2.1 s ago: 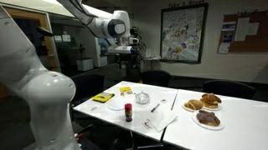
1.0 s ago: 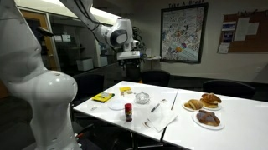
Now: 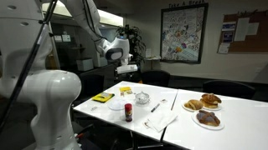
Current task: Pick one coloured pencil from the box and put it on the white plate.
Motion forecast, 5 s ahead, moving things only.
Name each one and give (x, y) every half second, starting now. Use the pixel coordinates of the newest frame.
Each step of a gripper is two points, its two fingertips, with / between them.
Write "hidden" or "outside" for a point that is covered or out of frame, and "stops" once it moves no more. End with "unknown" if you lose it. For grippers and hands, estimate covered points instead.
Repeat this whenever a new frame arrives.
gripper: (130, 78)/(120, 80) (130, 82)/(120, 84) (131, 86)/(121, 87) (133, 95)/(124, 96) (133, 97)/(124, 98) (132, 91)/(124, 92) (130, 90)/(121, 91) (130, 90)/(122, 91) (130, 90)/(121, 91) (131, 92)/(122, 93) (131, 93)/(123, 93)

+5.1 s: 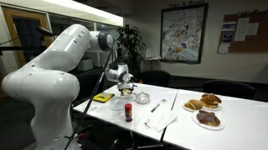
gripper: (131, 93)/(123, 93) (129, 92)/(121, 92) (128, 93)/(120, 92) (127, 94)/(119, 94) (128, 95)/(119, 95) (127, 95)/(119, 96) (127, 95)/(123, 96) (125, 95)/(125, 96) (124, 95)/(123, 95) (123, 96)/(122, 96) (119, 97)/(118, 97)

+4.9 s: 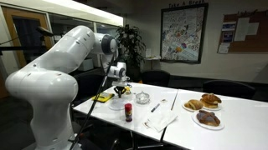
white plate: (117, 105) (118, 105) (118, 105) (119, 106) (121, 108) (124, 109) stops
coloured pencil: (120, 97) (118, 98) (116, 98) (114, 99) (115, 101) (115, 103) (116, 102) (117, 102) (121, 102) (127, 103) hidden
gripper: (121, 97)/(120, 97) (113, 97)/(112, 97) (112, 98)/(112, 98) (115, 101)/(114, 101) (115, 104)/(114, 104) (116, 104)/(115, 104) (120, 97)/(119, 97) (122, 96)/(122, 96) (121, 103)/(121, 103) (129, 106)/(129, 106) (127, 110)/(125, 110)

